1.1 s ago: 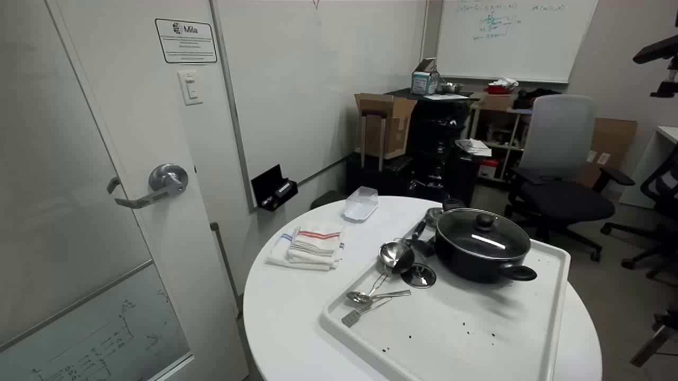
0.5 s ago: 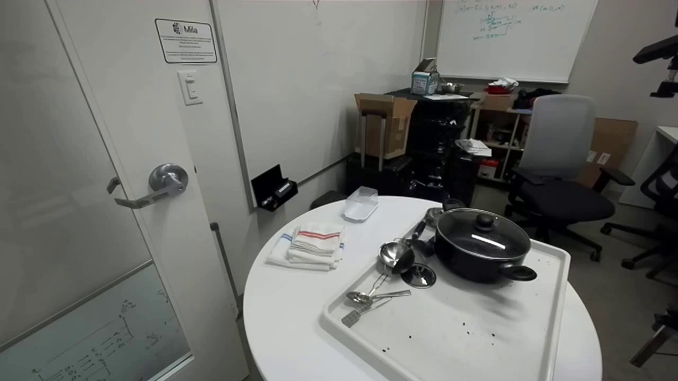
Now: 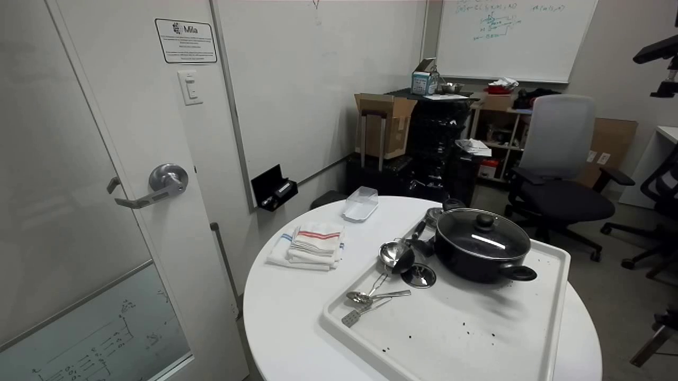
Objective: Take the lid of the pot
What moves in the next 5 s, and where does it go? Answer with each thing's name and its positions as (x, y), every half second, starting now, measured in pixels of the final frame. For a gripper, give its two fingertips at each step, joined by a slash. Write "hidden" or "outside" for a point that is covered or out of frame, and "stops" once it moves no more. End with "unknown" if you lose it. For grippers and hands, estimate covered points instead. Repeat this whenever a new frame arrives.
gripper: outside (676, 28)/outside (617, 66)/(616, 61) (554, 124)/(532, 128) (515, 167)/(484, 171) (498, 187)/(465, 188) (499, 201)/(465, 201) (505, 215)/(470, 213) (513, 223)/(478, 219) (506, 220)/(473, 214) (504, 221)/(471, 215)

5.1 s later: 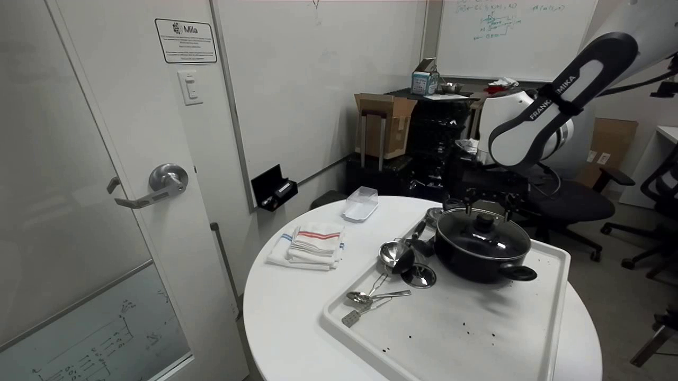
glass pot lid with black knob: (483, 233) (483, 233) (483, 232) (477, 225) (461, 215) (444, 230) (452, 254) (461, 280) (467, 303) (464, 320) (461, 335)
gripper: (504, 221)/(471, 215) (497, 223)/(474, 218) (493, 222)/(476, 219) (488, 213)/(470, 209) (472, 201)/(455, 198) (454, 212)/(435, 212) (450, 233)/(431, 236) (463, 257)/(447, 265) (468, 278)/(455, 290) (463, 294)/(451, 307) (462, 310)/(453, 324)

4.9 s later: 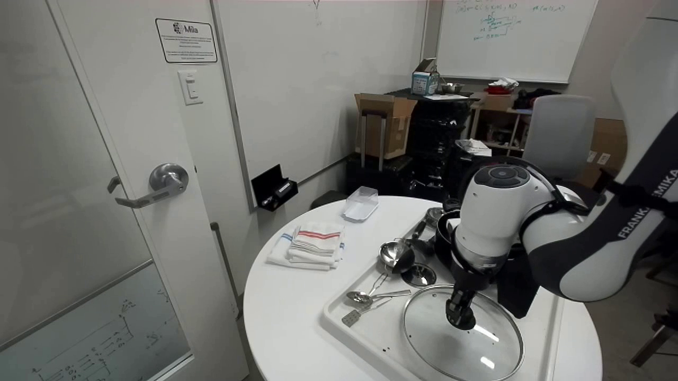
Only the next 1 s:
gripper: (462, 306)/(453, 320) (459, 313)/(452, 328) (461, 307)/(452, 335)

